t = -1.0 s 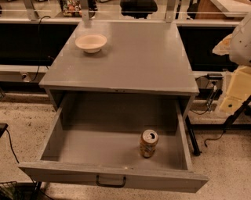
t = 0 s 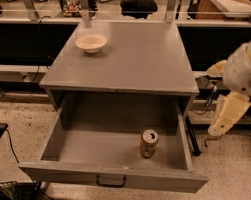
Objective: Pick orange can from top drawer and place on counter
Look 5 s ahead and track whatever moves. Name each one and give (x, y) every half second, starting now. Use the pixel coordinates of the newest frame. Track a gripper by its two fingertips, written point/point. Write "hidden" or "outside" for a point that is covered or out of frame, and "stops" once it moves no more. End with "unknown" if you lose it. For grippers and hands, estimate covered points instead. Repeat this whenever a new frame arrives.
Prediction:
orange soda can: (149, 144) (149, 144) (149, 144) (149, 144) (149, 144) (149, 144) (149, 144) (149, 144) (149, 144) (148, 141) (148, 137)
white gripper with yellow fingers: (207, 72)/(210, 133) (207, 75)/(207, 135) (202, 79)/(202, 138) (176, 93)/(175, 151) (166, 96)/(165, 155) (161, 103)/(158, 158) (155, 114)/(150, 164) (155, 116)/(149, 162) (152, 121)/(144, 155) (149, 122)/(143, 148) (146, 124)/(143, 140)

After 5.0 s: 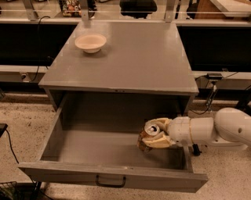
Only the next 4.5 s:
orange soda can: (148, 137) (151, 121) (155, 100) (159, 79) (159, 61) (160, 58) (164, 62) (166, 66) (163, 68) (163, 68)
white gripper with yellow fingers: (146, 124)/(143, 140) (148, 106)/(147, 124) (151, 84)/(152, 104) (154, 64)/(156, 83) (156, 46)/(156, 61) (156, 45)/(155, 56) (160, 49)/(157, 59) (161, 52)/(158, 64) (161, 53)/(155, 68) (171, 46)/(159, 73)

